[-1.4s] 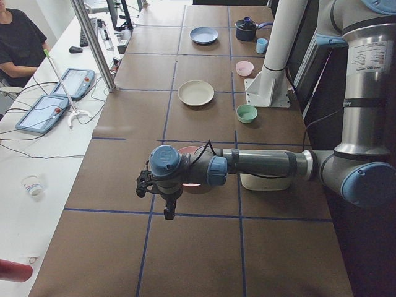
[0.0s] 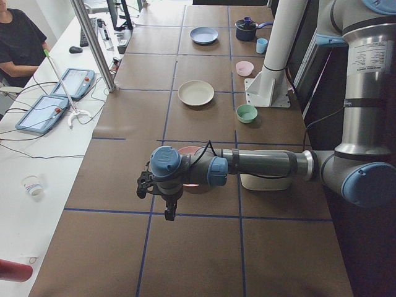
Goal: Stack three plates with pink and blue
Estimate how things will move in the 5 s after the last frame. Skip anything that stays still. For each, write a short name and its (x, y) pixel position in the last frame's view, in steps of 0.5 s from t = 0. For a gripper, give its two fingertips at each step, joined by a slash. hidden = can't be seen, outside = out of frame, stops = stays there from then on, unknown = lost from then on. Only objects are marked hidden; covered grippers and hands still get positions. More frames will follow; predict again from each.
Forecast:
pink plate: (192, 166) (192, 166) (192, 166) (192, 166) (192, 166) (192, 166) (192, 166) (192, 166) (192, 166) (192, 166) (189, 158)
robot's left gripper: (173, 215)/(177, 193) (173, 216)/(177, 193) (174, 216)/(177, 194) (174, 216)/(177, 193) (171, 211)/(175, 188) (177, 200)/(178, 179) (187, 190)/(186, 171) (192, 190)/(191, 173) (193, 191)/(192, 175) (194, 187)/(194, 183) (195, 182)/(195, 180)

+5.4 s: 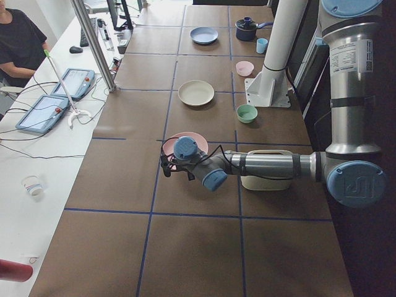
pink plate: (186, 151) (173, 119) (179, 106) (187, 95) (192, 89) (194, 90) stops
robot's left gripper: (189, 169)/(189, 168) (176, 135)/(176, 134) (190, 109)/(190, 108) (199, 98)/(199, 98) (200, 99)/(199, 96) (201, 100)/(196, 88) (203, 97)/(197, 84) (203, 96)/(197, 84) (203, 96)/(197, 83) (201, 96)/(195, 83) (198, 109)/(193, 96)
robot's right gripper: (194, 0)/outside outside outside (192, 0)/outside (194, 3)/outside (199, 12)/(200, 8) (203, 20)/(204, 16) (204, 27)/(205, 23) (205, 29)/(206, 27) (205, 29)/(205, 28) (201, 24)/(201, 24)

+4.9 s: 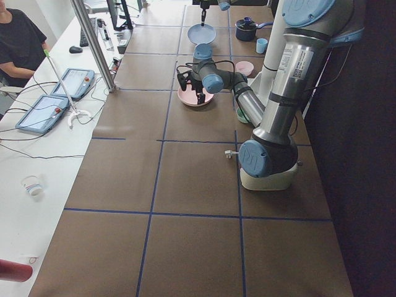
blue plate: (202, 34) (193, 40) (185, 45) (181, 53) (188, 68) (196, 84) (196, 87) (196, 90) stops
robot's left gripper: (199, 103)/(194, 90) (192, 122)/(191, 109) (183, 141)/(185, 126) (176, 154)/(180, 138) (176, 157)/(179, 140) (175, 157)/(178, 141) (175, 158)/(178, 141) (174, 159)/(177, 143) (165, 183)/(171, 164) (167, 206)/(172, 185) (169, 209)/(174, 187)
robot's right gripper: (203, 26)/(203, 26) (191, 20)/(191, 20) (180, 26)/(180, 26) (186, 49)/(186, 49) (195, 69)/(196, 68) (198, 73)/(199, 73) (200, 75)/(201, 73) (196, 70)/(198, 65) (187, 49)/(187, 43) (187, 30)/(185, 24) (193, 12)/(190, 8)

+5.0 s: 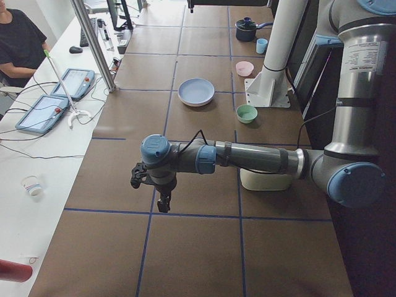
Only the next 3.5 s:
robot's left gripper: (169, 209)/(174, 187) (171, 211)/(176, 189) (173, 213)/(177, 191) (176, 218)/(179, 195) (181, 222)/(183, 199) stops
robot's right gripper: (192, 12)/(190, 8) (196, 5)/(195, 2) (195, 3)/outside stops

